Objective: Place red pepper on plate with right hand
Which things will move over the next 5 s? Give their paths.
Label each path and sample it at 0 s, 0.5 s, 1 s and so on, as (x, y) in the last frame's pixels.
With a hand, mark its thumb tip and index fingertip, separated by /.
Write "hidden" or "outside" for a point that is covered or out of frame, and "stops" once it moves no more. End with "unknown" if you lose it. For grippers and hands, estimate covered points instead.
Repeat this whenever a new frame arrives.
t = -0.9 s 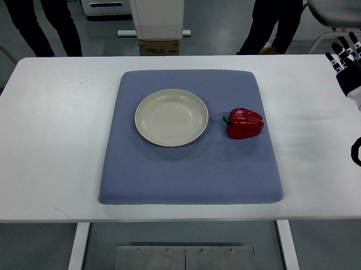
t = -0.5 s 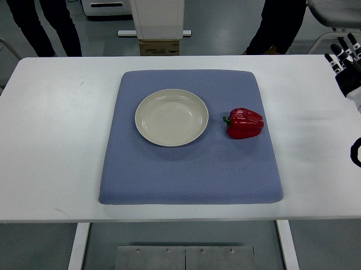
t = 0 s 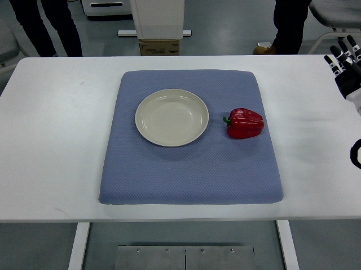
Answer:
right robot hand: (332, 47)/(349, 36) (330, 49)/(347, 38) (321, 51)/(338, 41) (317, 52)/(334, 41) (305, 52)/(322, 32) (275, 74)/(276, 34) (257, 112)/(242, 69) (239, 135)/(219, 100) (235, 135)/(216, 105) (238, 137)/(221, 108) (236, 133)/(225, 114)

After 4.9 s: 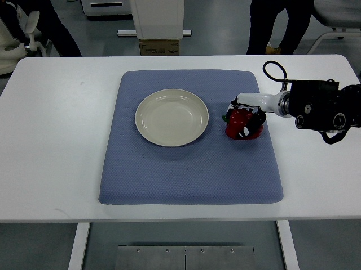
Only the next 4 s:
red bell pepper: (243, 124) (234, 107) (189, 109) (182, 104) (169, 114) (165, 123) (162, 130) stops
right robot hand: (239, 137)/(227, 118) (229, 120)/(217, 100) (181, 122)/(172, 101) (174, 114)/(168, 93) (159, 123)/(155, 100) (156, 122)/(152, 85) (149, 110)/(150, 61) (171, 71)/(184, 44) (233, 64)/(246, 52)

